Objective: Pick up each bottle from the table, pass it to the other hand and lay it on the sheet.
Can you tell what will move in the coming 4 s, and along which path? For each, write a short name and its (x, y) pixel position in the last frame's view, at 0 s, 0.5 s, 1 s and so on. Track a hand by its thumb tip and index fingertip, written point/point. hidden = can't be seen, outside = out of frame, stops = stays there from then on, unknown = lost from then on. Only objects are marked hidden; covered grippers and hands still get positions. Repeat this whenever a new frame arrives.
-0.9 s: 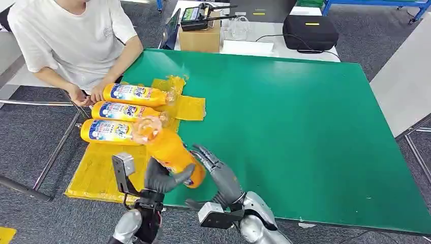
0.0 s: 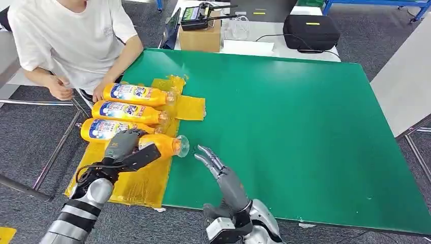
orange detergent bottle: (144, 146) (128, 161) (133, 162) (133, 164) (133, 163) (133, 161) (115, 153) stops
left robot hand: (145, 156)/(146, 132) (129, 176)/(129, 146) (131, 187)/(139, 147) (139, 187)/(146, 147) (146, 177)/(141, 134) (152, 167)/(135, 122) (140, 176)/(123, 144) (148, 175)/(124, 149) (154, 174)/(126, 154)
right robot hand: (205, 206)/(195, 155) (220, 203)/(211, 152) (224, 198)/(214, 148) (228, 195)/(219, 145) (242, 191)/(241, 141) (257, 188)/(263, 137) (317, 200)/(325, 177) (312, 195)/(327, 179) (308, 190)/(329, 181)
human hand on the left: (69, 84)/(72, 94) (62, 85)/(64, 93) (59, 89)/(63, 98) (59, 107)/(66, 114) (78, 128)/(79, 140) (98, 148)/(93, 166) (77, 137)/(76, 164) (121, 81)/(122, 87) (156, 37)/(160, 26)
human hand on the right: (93, 98)/(98, 102) (93, 99)/(98, 102) (93, 99)/(98, 102) (95, 99)/(99, 102) (96, 98)/(101, 102) (98, 97)/(102, 101) (101, 95)/(104, 100) outside outside

